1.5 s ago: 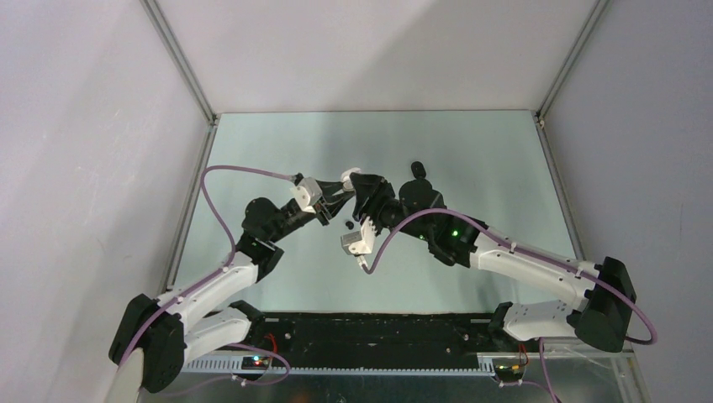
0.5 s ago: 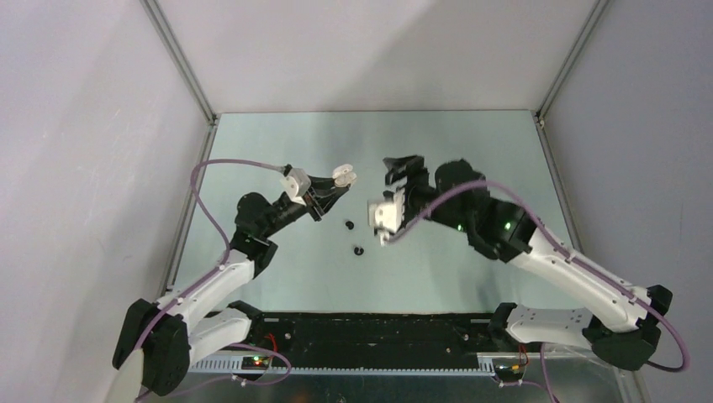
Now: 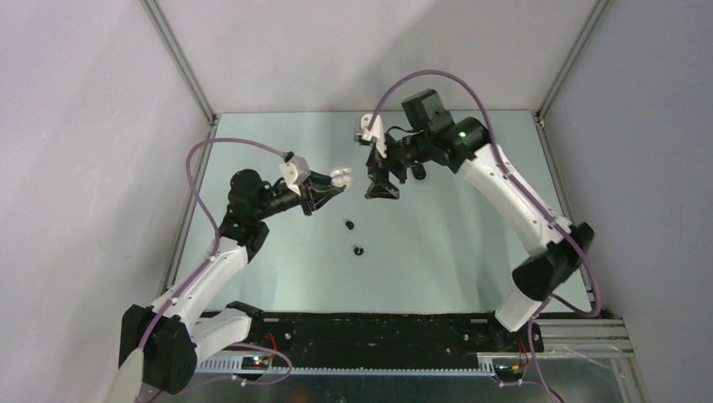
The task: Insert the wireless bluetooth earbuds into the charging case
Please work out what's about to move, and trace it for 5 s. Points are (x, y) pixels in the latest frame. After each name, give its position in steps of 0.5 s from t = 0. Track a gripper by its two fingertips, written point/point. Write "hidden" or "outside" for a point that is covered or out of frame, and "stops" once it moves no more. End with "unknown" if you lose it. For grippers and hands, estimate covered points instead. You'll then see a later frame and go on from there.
white charging case: (342, 177) (342, 179) (342, 180) (345, 178) (341, 177) (333, 185) (329, 197) (324, 198) stops
robot's left gripper: (340, 182)/(343, 187) (342, 187)/(345, 193) (344, 185)/(346, 190) (346, 180)/(348, 185) (339, 180)/(343, 182) (331, 188)/(335, 187) (328, 202)/(332, 201) (302, 197)/(324, 192) (282, 153)/(307, 152) (290, 176)/(314, 175) (296, 180)/(319, 178)
robot's right gripper: (365, 196)/(366, 167) (357, 209)/(356, 183) (354, 207)/(353, 180) (360, 206)/(359, 179) (388, 210)/(391, 185) (408, 172)/(429, 156) (413, 171)/(434, 164) (411, 169)/(432, 161) (412, 169)/(432, 161) (411, 176)/(426, 170) (413, 176)/(426, 170)

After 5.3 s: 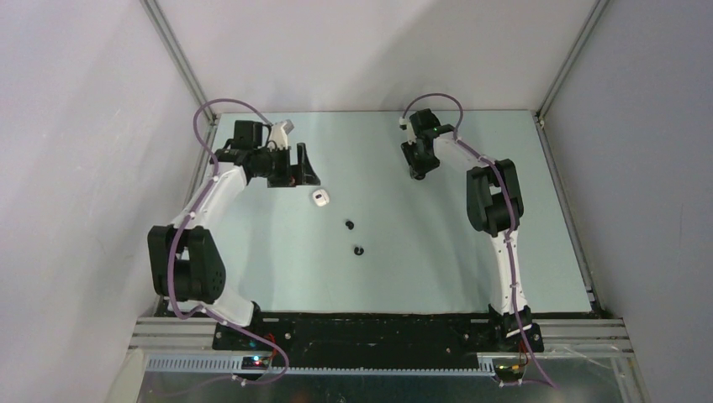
black charging case: (418, 170) (402, 170) (374, 189) hidden (339, 181) (337, 178) (335, 190) (336, 195) (336, 190) (339, 190) (341, 185)
robot's left gripper: (298, 184)/(320, 182) (305, 165)/(323, 166) (343, 183)/(355, 199) (347, 177)/(356, 187) (351, 179)/(354, 183) (345, 183)/(347, 187) (331, 190)/(333, 197) (334, 194)/(335, 202) (334, 191)/(336, 198) stops
robot's right gripper: (414, 176)/(423, 173) (404, 180)/(412, 173) (367, 181)/(371, 166) (359, 187)/(363, 172) (353, 184)/(357, 169) (358, 192)/(370, 157) (354, 200)/(357, 172) (340, 200)/(344, 174) (343, 190)/(349, 168) (345, 182)/(351, 162) (347, 187)/(354, 165)

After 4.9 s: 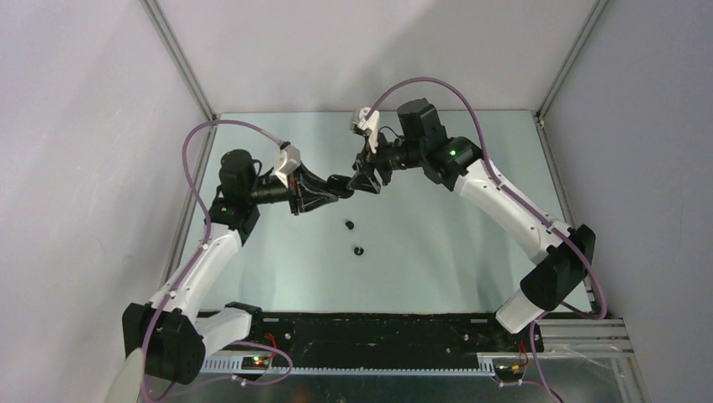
black charging case: (341, 186) (340, 179) (321, 163) (298, 154) (294, 159) (294, 158) (293, 158) (298, 163) (324, 190) (338, 207) (338, 210)
black earbud: (359, 250) (359, 250) (359, 250) hidden hidden hidden hidden hidden (363, 212) (358, 207) (352, 209)
robot's left gripper: (337, 191)/(339, 197) (337, 184)/(338, 188) (320, 168)/(322, 171) (298, 159)/(301, 162) (294, 165)/(297, 168) (293, 165)/(297, 168) (294, 165)/(297, 168) (295, 166)/(298, 169) (325, 196)/(327, 203) (336, 212)/(336, 219) (336, 214)/(336, 221)
robot's right gripper: (347, 186)/(352, 168) (362, 182)/(371, 156) (374, 229)/(375, 221) (360, 261)/(359, 256) (357, 260)/(355, 253) (359, 258)/(358, 250) (360, 249)/(360, 244) (363, 245)/(363, 245) (376, 207)/(376, 207) (355, 210)/(355, 210) (348, 209)/(348, 208)

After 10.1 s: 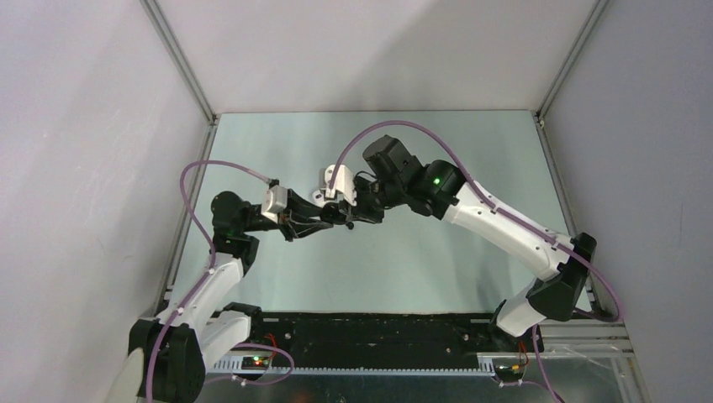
black charging case: (333, 214) (328, 201) (317, 186) (304, 181) (297, 181) stops
black earbud: (350, 225) (350, 225) (350, 225) (350, 225) (350, 225) hidden hidden hidden hidden (392, 228) (392, 231)
robot's left gripper: (333, 215)/(333, 222) (332, 213)/(332, 221) (313, 187)/(316, 191) (300, 186)/(304, 190) stops
robot's right gripper: (347, 218)/(347, 212) (355, 215)/(356, 207) (371, 195)/(374, 191) (361, 217)/(363, 214) (361, 227)/(356, 219) (347, 230)/(336, 209) (354, 235)/(347, 221) (353, 234)/(348, 223) (350, 229)/(350, 223) (388, 228)/(393, 224) (388, 232)/(397, 229)

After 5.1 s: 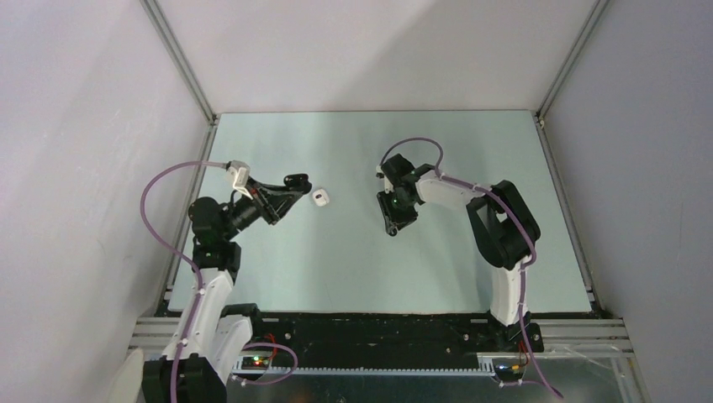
black charging case: (297, 183) (296, 181) (296, 181) (296, 181) (296, 181) (296, 181) (296, 181) (309, 189) (326, 201) (333, 210) (334, 212)
black earbud: (392, 232) (393, 232) (393, 232) hidden hidden hidden hidden hidden (336, 195) (332, 207) (333, 212)
robot's left gripper: (296, 189)/(300, 191) (296, 188)/(300, 190) (295, 187)/(299, 190) (295, 187)/(299, 190) (296, 187)/(299, 190) (296, 188)/(300, 190) (296, 188)/(300, 191) (300, 192)/(304, 195) (325, 205)/(327, 210) (331, 213)/(332, 220) (331, 215)/(331, 222)
robot's right gripper: (388, 231)/(398, 228) (395, 224)/(401, 215) (398, 236)/(395, 226) (394, 238)/(391, 231) (394, 238)/(391, 231) (394, 237)/(392, 230) (393, 229)/(391, 226) (379, 208)/(379, 207) (336, 192)/(336, 191) (329, 206)/(329, 205) (329, 214)/(329, 213)

